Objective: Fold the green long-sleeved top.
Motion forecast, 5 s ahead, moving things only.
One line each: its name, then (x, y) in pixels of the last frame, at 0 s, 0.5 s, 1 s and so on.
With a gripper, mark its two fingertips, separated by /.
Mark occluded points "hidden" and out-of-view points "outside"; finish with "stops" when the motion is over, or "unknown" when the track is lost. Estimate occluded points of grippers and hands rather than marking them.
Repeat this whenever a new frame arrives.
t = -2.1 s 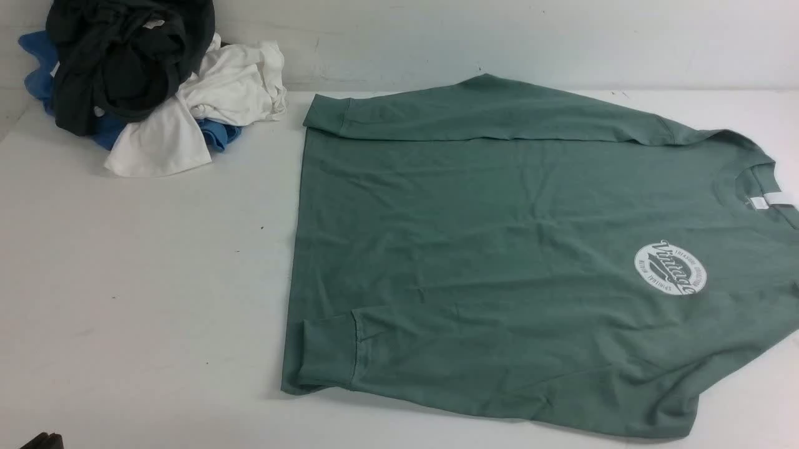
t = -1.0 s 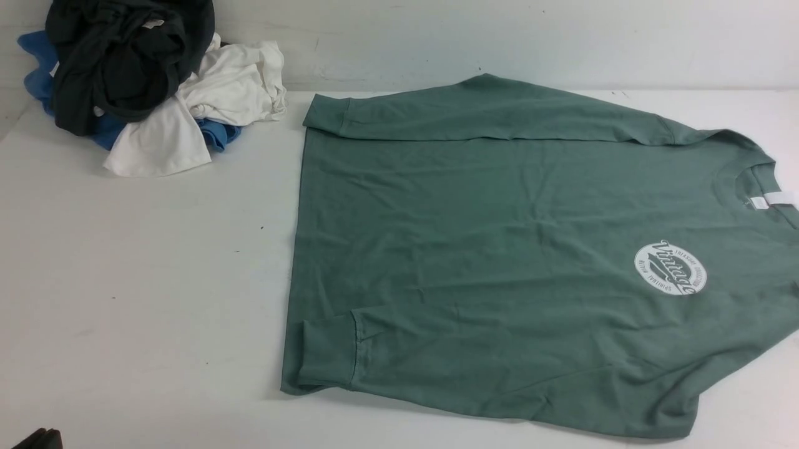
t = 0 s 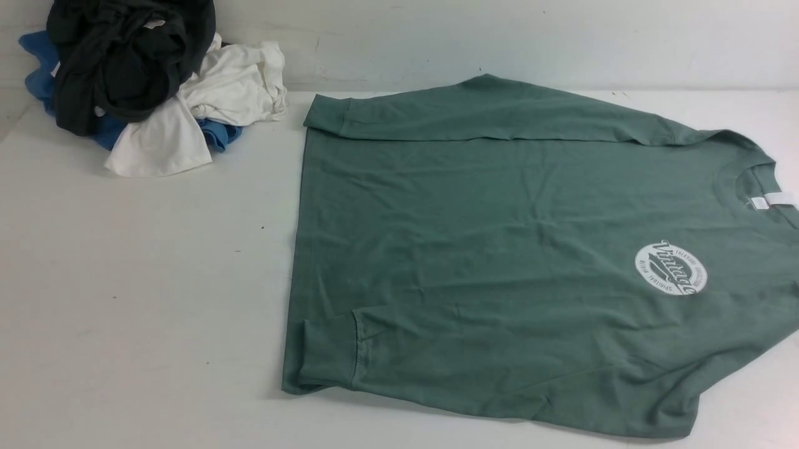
green long-sleeved top: (537, 254) (537, 254) (529, 260) (515, 271) (509, 273) (509, 272) (506, 265) (496, 255) stops
robot's left gripper: outside (253, 225)/(253, 225) (326, 370)/(327, 370) (285, 390)/(285, 390) (274, 350)/(303, 358) (284, 378)/(291, 380) (292, 200)/(293, 200) (284, 215)/(296, 220) (307, 204)/(322, 208) (275, 201)/(275, 201) (268, 134)/(294, 135)
robot's right gripper: outside outside (672, 336)/(673, 336) (668, 328)/(669, 327) (656, 324)/(657, 324) (655, 323)/(655, 323) (655, 317)/(655, 317) (651, 314)/(651, 314) (602, 355)/(602, 355) (607, 405)/(607, 405) (617, 428)/(618, 428)

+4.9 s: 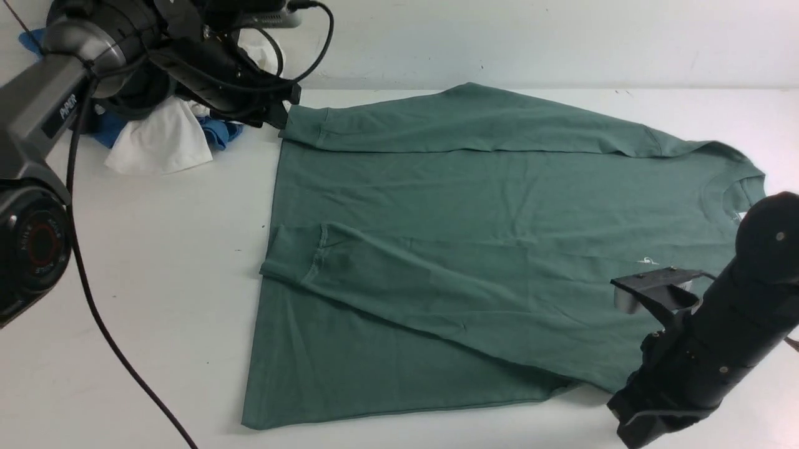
green long-sleeved top: (494, 253) (494, 253) (494, 253) (494, 253) (494, 253) (494, 254) (493, 256) (492, 261) (490, 263) (484, 268) (484, 268)
robot's left gripper: (268, 122)/(288, 123) (278, 116)/(305, 117) (295, 130)/(310, 130) (303, 84)/(303, 84) (298, 102)/(319, 104) (318, 129)/(320, 129) (312, 90)/(312, 90) (337, 130)/(337, 130) (311, 161)/(311, 161) (276, 280)/(281, 284) (261, 362)/(284, 383)
robot's right gripper: (626, 438)/(626, 438) (547, 343)/(547, 343) (524, 363)/(525, 362) (530, 380)/(530, 380) (530, 381)/(530, 380) (529, 390)/(530, 389) (534, 395)/(535, 394) (615, 331)/(615, 331) (676, 270)/(676, 270) (663, 255)/(663, 254) (664, 283)/(665, 282)

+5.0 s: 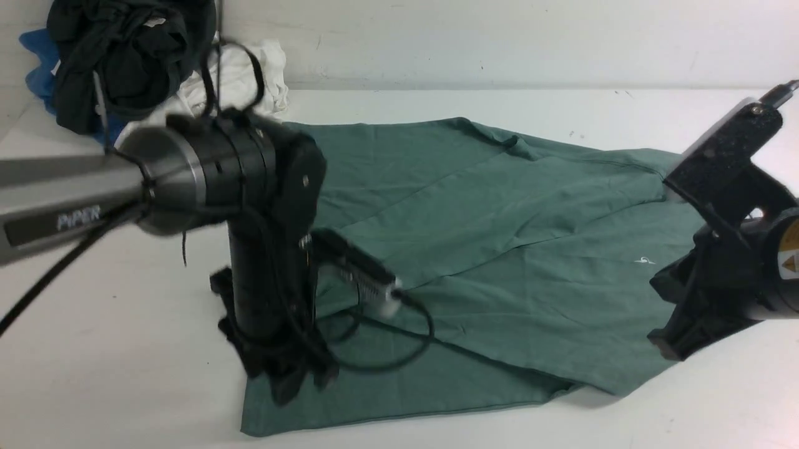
green long-sleeved top: (484, 268) (484, 268) (476, 263) (454, 271) (440, 270) (447, 259) (452, 249) stops
robot's left gripper: (261, 362)/(284, 383) (270, 422)/(277, 443) (205, 316)/(205, 317) (124, 282)/(125, 282) (116, 277)/(117, 277) (204, 142)/(205, 143) (191, 107)/(223, 118) (293, 280)/(293, 280) (309, 286)/(309, 286) (348, 248)/(348, 248) (371, 259)/(371, 259)
robot's right gripper: (664, 283)/(665, 282) (654, 281)/(654, 280) (702, 363)/(703, 361) (666, 430)/(678, 387) (778, 311)/(779, 310) (683, 229)/(690, 226) (656, 179)/(681, 171) (499, 268)/(499, 268) (539, 162)/(539, 162) (493, 234)/(493, 234) (494, 142)/(494, 141)

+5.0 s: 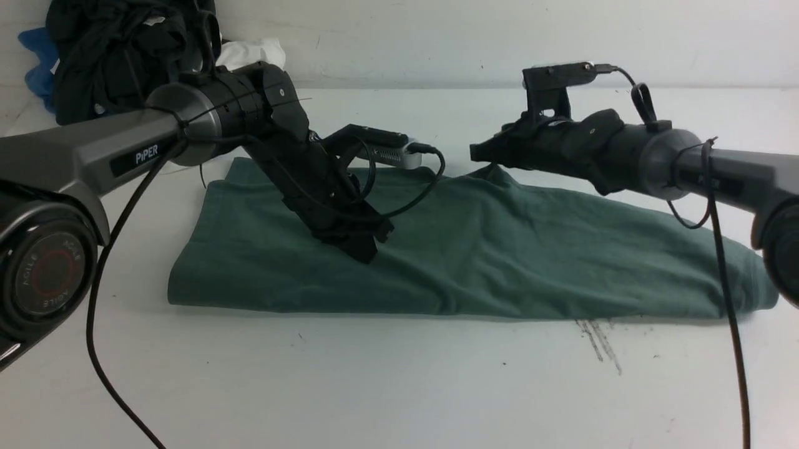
green long-sleeved top: (453, 246) (453, 246) (453, 246) (498, 248) (553, 251) (487, 242) (462, 254) stops
robot's left gripper: (371, 259)/(371, 259) (268, 213)/(268, 213) (178, 203)/(178, 203) (127, 326)/(127, 326) (133, 296)/(133, 296) (167, 298)/(167, 298) (168, 304)/(168, 304) (204, 294)/(204, 294) (122, 274)/(122, 274) (27, 283)/(27, 283) (27, 284)/(27, 284)
robot's right gripper: (494, 142)/(494, 141) (610, 156)/(610, 156) (755, 284)/(775, 288) (707, 291)/(746, 306) outside (458, 133)/(460, 133) (331, 147)/(358, 151) (323, 267)/(323, 267) (512, 41)/(513, 40) (706, 161)/(706, 161) (705, 371)/(705, 371)

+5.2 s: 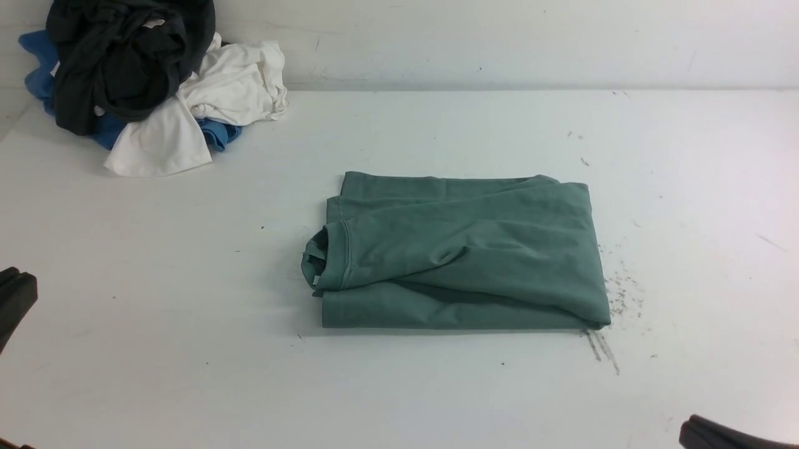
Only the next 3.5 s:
robot's left gripper: (27, 284)/(27, 284) (28, 286)/(28, 286) (29, 287)/(29, 287) (11, 340)/(11, 340) (19, 421)/(19, 421) (36, 448)/(36, 448) outside outside
robot's right gripper: (694, 423)/(695, 422) outside outside stops

